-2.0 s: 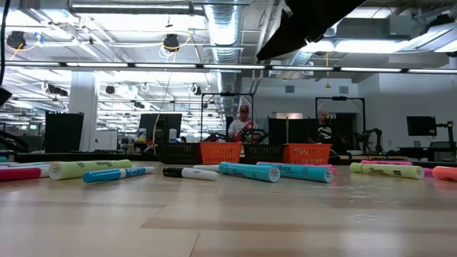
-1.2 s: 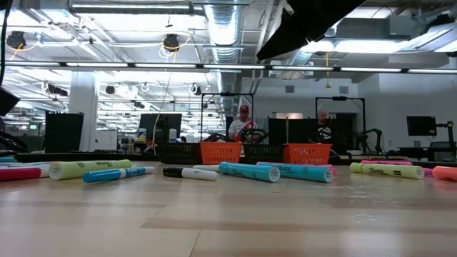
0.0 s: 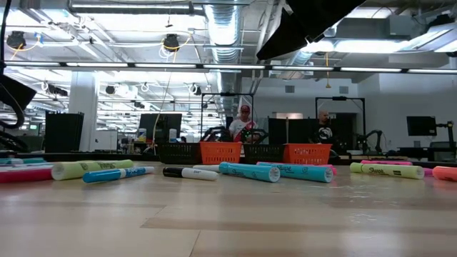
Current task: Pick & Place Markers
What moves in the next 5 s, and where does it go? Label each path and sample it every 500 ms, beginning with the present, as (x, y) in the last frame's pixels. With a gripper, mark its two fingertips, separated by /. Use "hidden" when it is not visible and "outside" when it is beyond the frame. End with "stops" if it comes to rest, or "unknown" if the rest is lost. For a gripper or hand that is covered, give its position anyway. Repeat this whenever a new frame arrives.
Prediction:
teal dry-erase marker: (11, 161) (11, 161) (11, 161) (16, 161) (19, 161) (21, 161) (27, 159) (60, 124) (102, 52) (127, 7) (134, 2)
robot's left gripper: outside outside outside outside outside outside outside (0, 145)/(4, 145) (88, 74)/(88, 67) (123, 12)/(120, 3) (129, 22)/(126, 13)
robot's right gripper: (258, 59)/(262, 59) (258, 59)/(262, 59) (258, 59)/(262, 59) (258, 59)/(262, 59) (258, 59)/(262, 59) (258, 59)/(262, 59) (257, 58)/(261, 58) (252, 50)/(257, 52) (228, 8)/(230, 17) (187, 16)/(190, 24) outside

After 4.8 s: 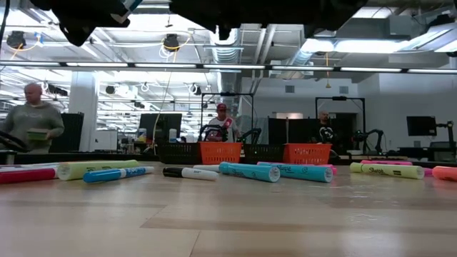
teal dry-erase marker: (133, 2) (135, 2) (137, 3) (139, 3) (141, 4) stops
robot's left gripper: (128, 21)/(126, 12) (130, 21)/(127, 12) (132, 22)/(129, 13) (135, 24)/(133, 16) (136, 27)/(134, 19) (142, 33)/(140, 25) (142, 33)/(141, 25) (142, 33)/(140, 25) (142, 31)/(141, 24) stops
robot's right gripper: outside/(168, 8) outside outside outside outside outside outside outside/(163, 3) outside/(153, 7) outside outside

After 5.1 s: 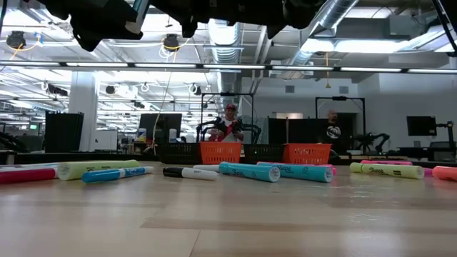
teal dry-erase marker: (141, 6) (171, 17) (249, 10) (265, 57) (281, 105) (294, 143) hidden hidden hidden hidden hidden
robot's left gripper: (142, 35)/(139, 19) (144, 40)/(139, 15) (163, 61)/(165, 41) (170, 89)/(173, 74) (166, 95)/(170, 81) (167, 94)/(170, 80) (166, 94)/(167, 78) (152, 127)/(154, 115) (154, 145)/(156, 132) (153, 104)/(149, 91) (128, 120)/(126, 109)
robot's right gripper: outside outside/(164, 3) (237, 37)/(238, 40) (269, 107)/(270, 109) (286, 132)/(288, 133) (293, 134)/(297, 134) (291, 113)/(297, 112) (291, 71)/(294, 78) (280, 40)/(279, 49) (278, 49)/(278, 57) (283, 65)/(283, 72)

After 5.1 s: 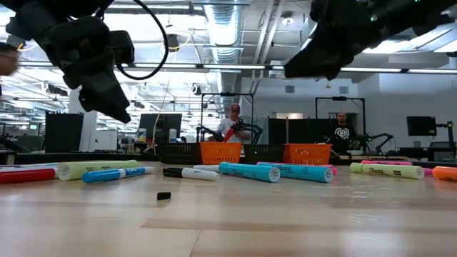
robot's left gripper: (129, 121)/(128, 109) (132, 119)/(132, 109) (134, 119)/(135, 109) (135, 117)/(136, 107) (136, 117)/(136, 107) stops
robot's right gripper: (283, 73)/(284, 79) (286, 94)/(289, 97) (280, 76)/(281, 79) (278, 66)/(279, 70) (280, 70)/(281, 74) (280, 70)/(281, 74) (300, 80)/(299, 85) (300, 112)/(300, 113) (347, 139)/(349, 138) (355, 142)/(359, 140) (353, 151)/(358, 147)

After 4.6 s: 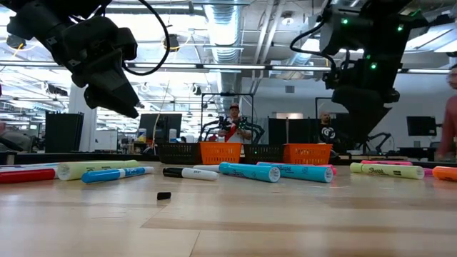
yellow highlighter: (386, 170) (386, 170) (386, 170) (382, 166) (349, 140) (279, 109) (261, 129) (262, 140) hidden hidden hidden
robot's right gripper: (355, 143)/(359, 141) (357, 156)/(362, 152) (374, 183)/(378, 174) (369, 178)/(370, 176) (336, 143)/(336, 143) (264, 98)/(266, 98) (251, 127)/(253, 127) (257, 139)/(261, 139) (265, 129)/(272, 129) (323, 99)/(328, 99) (358, 133)/(363, 131)

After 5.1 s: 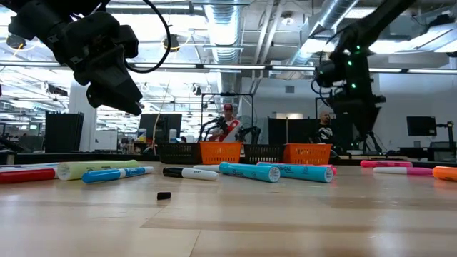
pink highlighter: (386, 164) (386, 164) (386, 164) (386, 164) (385, 165) (387, 165) (377, 145) (338, 119) (286, 110) (265, 126) hidden
robot's right gripper: (364, 137)/(369, 135) (375, 152)/(378, 150) (364, 153)/(370, 150) (379, 165)/(382, 160) (375, 171)/(379, 168) (380, 169)/(382, 168) (374, 146)/(376, 145) (333, 115)/(335, 116) (275, 100)/(277, 102) (263, 133)/(265, 134) (260, 134)/(266, 136)

